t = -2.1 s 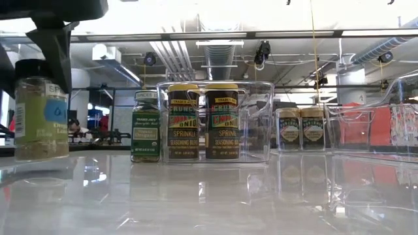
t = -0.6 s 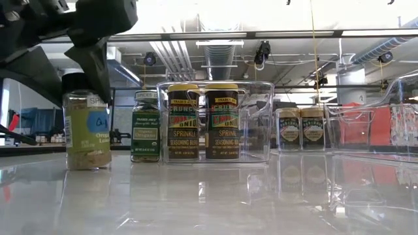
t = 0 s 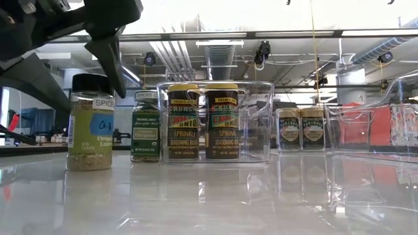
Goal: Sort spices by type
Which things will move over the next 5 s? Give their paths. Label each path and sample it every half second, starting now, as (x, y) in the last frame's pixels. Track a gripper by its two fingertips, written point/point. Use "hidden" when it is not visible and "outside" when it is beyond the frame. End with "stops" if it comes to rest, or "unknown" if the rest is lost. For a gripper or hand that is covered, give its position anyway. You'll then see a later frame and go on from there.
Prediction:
robot's left gripper: (122, 98)/(75, 114) (129, 83)/(78, 106) (122, 66)/(71, 92) (95, 67)/(42, 91) outside outside outside outside outside outside outside
robot's right gripper: outside outside outside outside outside (72, 24)/(82, 47) (81, 61)/(82, 71) (97, 94)/(93, 99) (91, 94)/(88, 98) (89, 96)/(87, 98) (78, 79)/(80, 87)

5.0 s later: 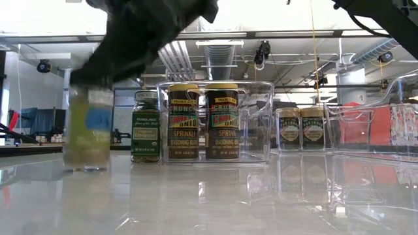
black-capped oregano jar with blue tape: (89, 120) (181, 43) (281, 8) (342, 9) (367, 31) (387, 63) (408, 95) (413, 108) (408, 108) (412, 111) (415, 114)
robot's left gripper: outside outside outside outside outside outside outside outside outside (86, 1)/outside outside
robot's right gripper: (78, 79)/(80, 87) outside outside outside/(341, 8) (343, 0)/(350, 9) (370, 45)/(381, 50) outside outside (406, 82)/(411, 87) (414, 90)/(416, 94) outside

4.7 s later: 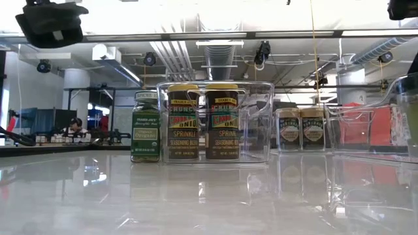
robot's left gripper: (83, 8)/outside (118, 7)/outside (137, 4)/outside (73, 21)/outside (6, 69)/outside (0, 96)/outside outside outside outside outside (75, 90)/(54, 75)
robot's right gripper: (415, 90)/(416, 94) outside outside (417, 49)/outside (371, 15)/(378, 31) outside/(366, 15) outside/(367, 15) outside/(367, 14) outside/(354, 2) outside outside

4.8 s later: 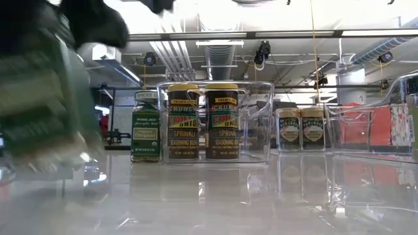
green-labelled organic oregano jar: (39, 88) (82, 82) (125, 76) (141, 86) (139, 107) (138, 115) (138, 115) (138, 115) (138, 115) (136, 109) (125, 79)
robot's left gripper: (41, 77)/(3, 53) (123, 88)/(120, 68) (132, 69)/(131, 49) (103, 90)/(95, 80) (112, 94)/(103, 83) (130, 61)/(117, 34) (95, 12)/outside (86, 8)/outside (85, 14)/outside (91, 16)/outside (95, 16)/outside
robot's right gripper: outside outside outside outside outside outside outside outside (116, 33)/(141, 62) (119, 77)/(137, 95) (128, 85)/(137, 94)

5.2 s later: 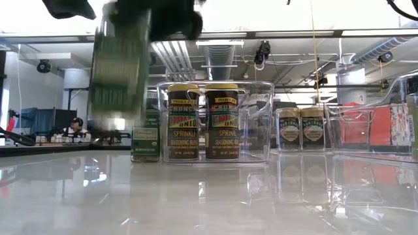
robot's left gripper: (94, 16)/outside outside outside outside outside outside outside outside outside outside outside
robot's right gripper: (114, 28)/(126, 47) outside outside outside outside outside outside outside outside outside outside

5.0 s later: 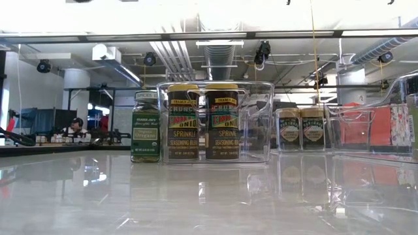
green-labelled organic oregano jar: (146, 127) (146, 127) (146, 127) (146, 127) (146, 127) (146, 126) (126, 94) (145, 51) (192, 66) (232, 90) (244, 105)
robot's left gripper: outside (134, 43)/(129, 20) (130, 90)/(123, 79) (139, 111)/(134, 105) (152, 115)/(147, 110) (158, 117)/(156, 112) (143, 103)/(138, 97) (163, 29)/(157, 1) (219, 56)/(228, 31) (256, 78)/(272, 65) (259, 78)/(278, 66)

